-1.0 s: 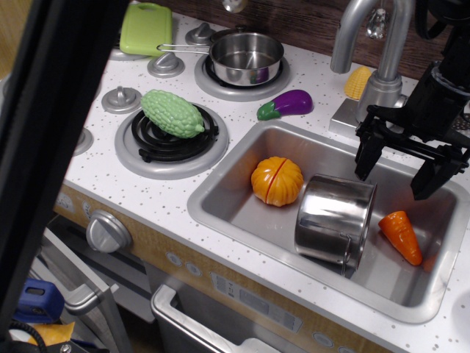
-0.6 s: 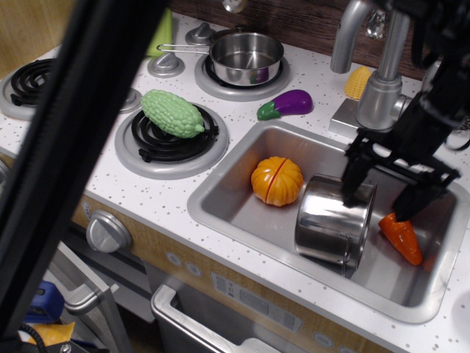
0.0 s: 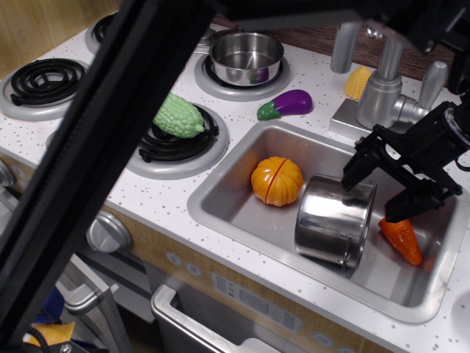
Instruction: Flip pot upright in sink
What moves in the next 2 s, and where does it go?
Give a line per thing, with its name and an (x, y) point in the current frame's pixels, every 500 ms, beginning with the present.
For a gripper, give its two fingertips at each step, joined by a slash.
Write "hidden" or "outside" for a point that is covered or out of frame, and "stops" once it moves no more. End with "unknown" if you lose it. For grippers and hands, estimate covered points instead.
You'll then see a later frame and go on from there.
tall steel pot: (336, 221) (334, 221) (325, 217) (340, 225) (329, 232)
black robot gripper: (345, 187)/(389, 220) (319, 190)/(360, 227) (303, 195)/(342, 228) (295, 212)/(337, 234) (273, 223)/(314, 241)

